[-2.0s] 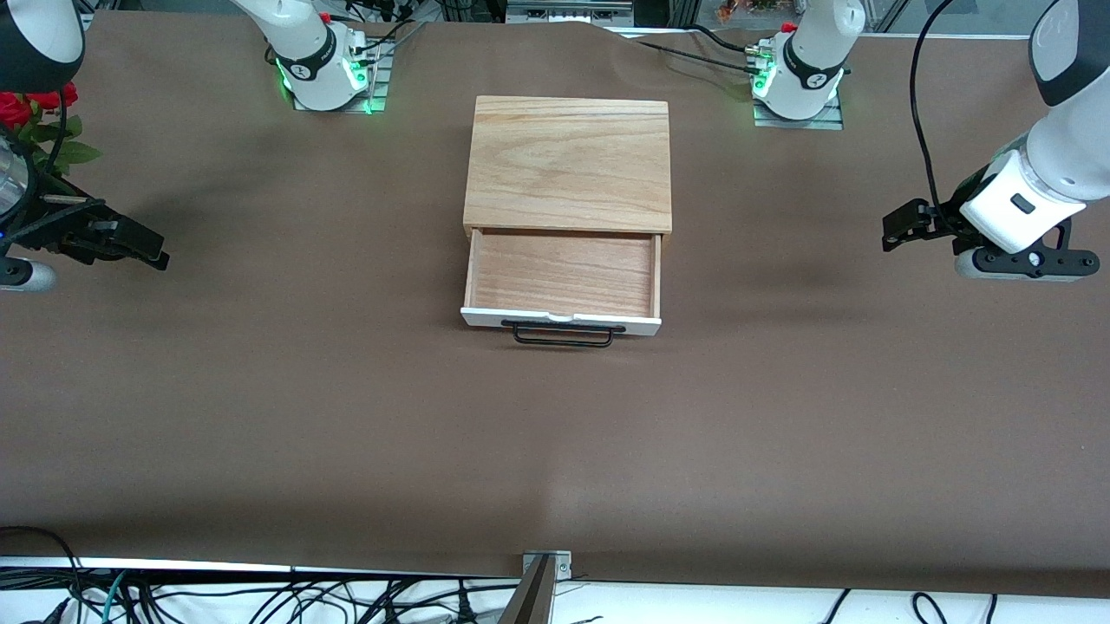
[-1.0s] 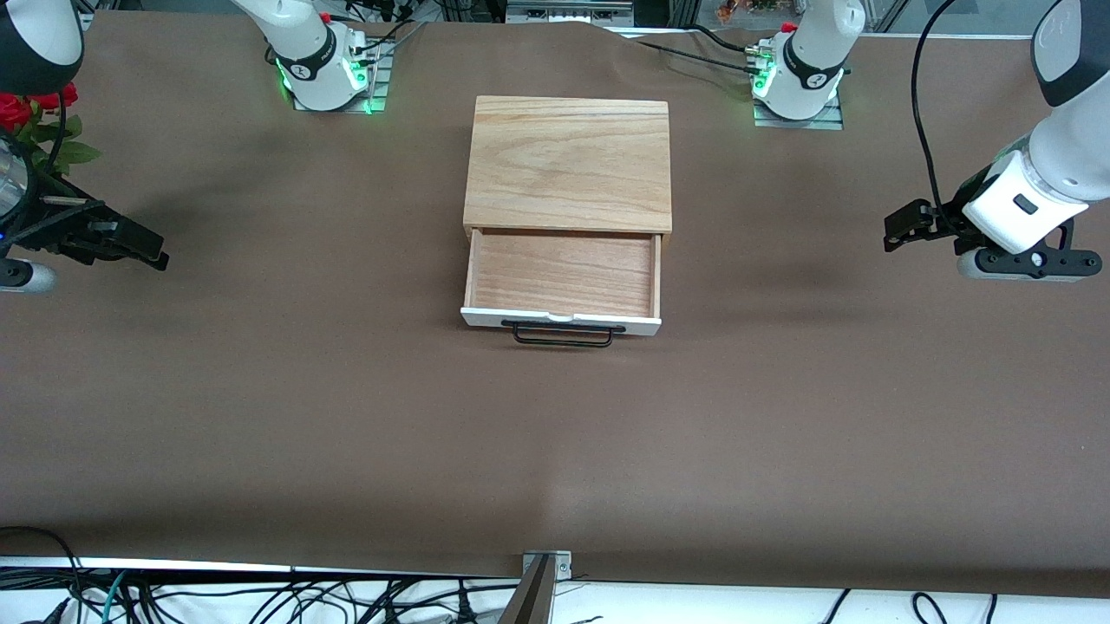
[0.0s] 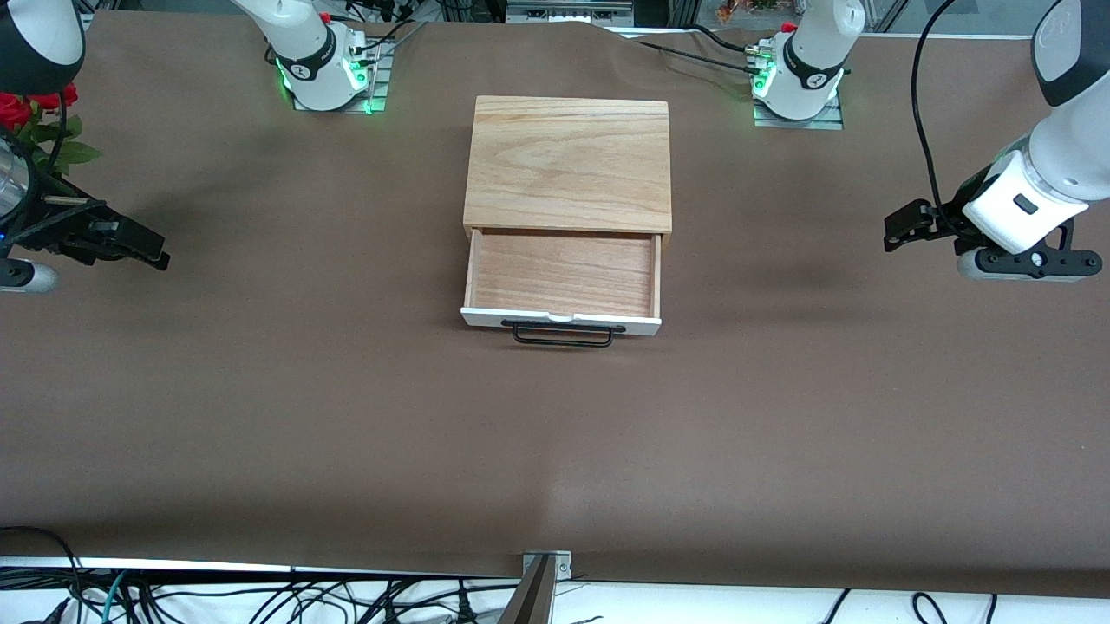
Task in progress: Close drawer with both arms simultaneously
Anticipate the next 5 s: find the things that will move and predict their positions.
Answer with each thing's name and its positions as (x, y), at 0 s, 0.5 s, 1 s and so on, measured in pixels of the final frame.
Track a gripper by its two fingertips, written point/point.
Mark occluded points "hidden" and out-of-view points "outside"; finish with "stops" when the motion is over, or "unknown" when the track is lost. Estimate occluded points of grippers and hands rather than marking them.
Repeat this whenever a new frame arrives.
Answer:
robot's left gripper: (887, 245)/(952, 248) (884, 248)/(949, 250) (875, 248)/(939, 252) (820, 276)/(879, 284) (724, 327)/(778, 338) (645, 348)/(693, 358) (602, 330)/(648, 342) (599, 332)/(645, 344) (598, 332)/(644, 343) stops
robot's right gripper: (99, 261)/(165, 265) (100, 261)/(166, 265) (121, 267)/(185, 270) (267, 315)/(325, 306) (368, 350)/(420, 337) (430, 361)/(480, 347) (465, 349)/(511, 333) (477, 343)/(523, 327) (485, 338)/(530, 323) (491, 333)/(536, 320) (495, 328)/(540, 315)

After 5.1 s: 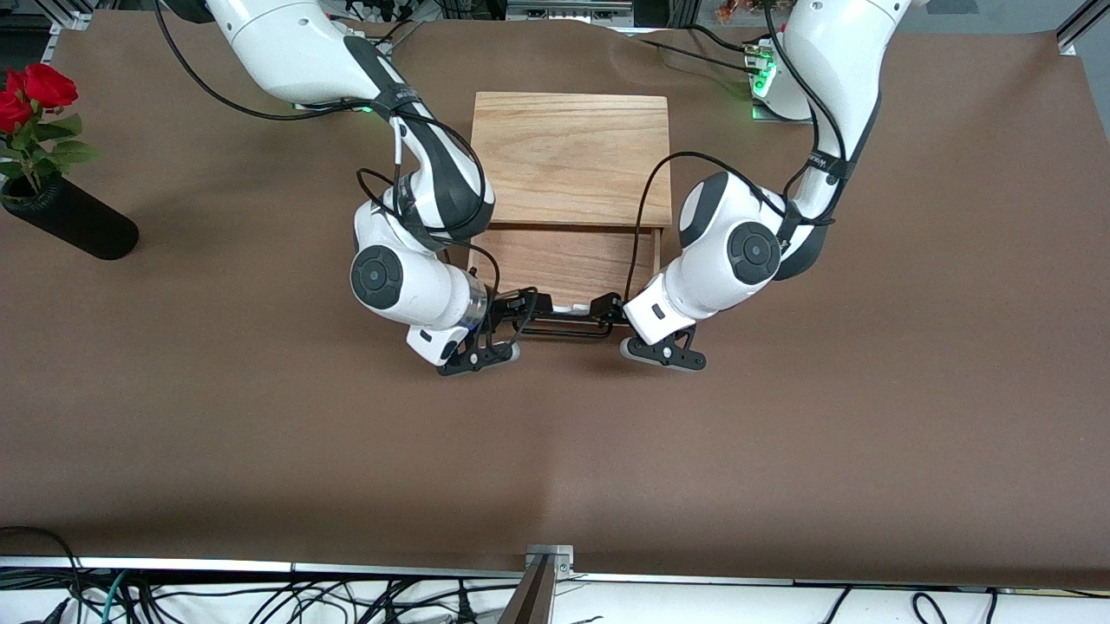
wooden drawer with white front: (565, 269) (565, 260) (565, 241) (567, 228) (567, 217) (567, 203) (569, 192) stops
robot's left gripper: (597, 323)/(643, 335) (598, 314)/(644, 325) (600, 289)/(645, 301) (595, 275)/(641, 285) (584, 264)/(631, 271) (586, 249)/(633, 256) (592, 235)/(639, 241) (596, 232)/(644, 239) (635, 275)/(687, 278) (757, 304)/(817, 303) (866, 295)/(935, 294)
robot's right gripper: (495, 327)/(540, 315) (499, 321)/(543, 309) (504, 305)/(548, 293) (508, 289)/(551, 278) (506, 278)/(549, 266) (503, 264)/(546, 252) (501, 244)/(543, 232) (498, 243)/(541, 232) (504, 284)/(546, 270) (405, 346)/(455, 331) (298, 364)/(355, 356)

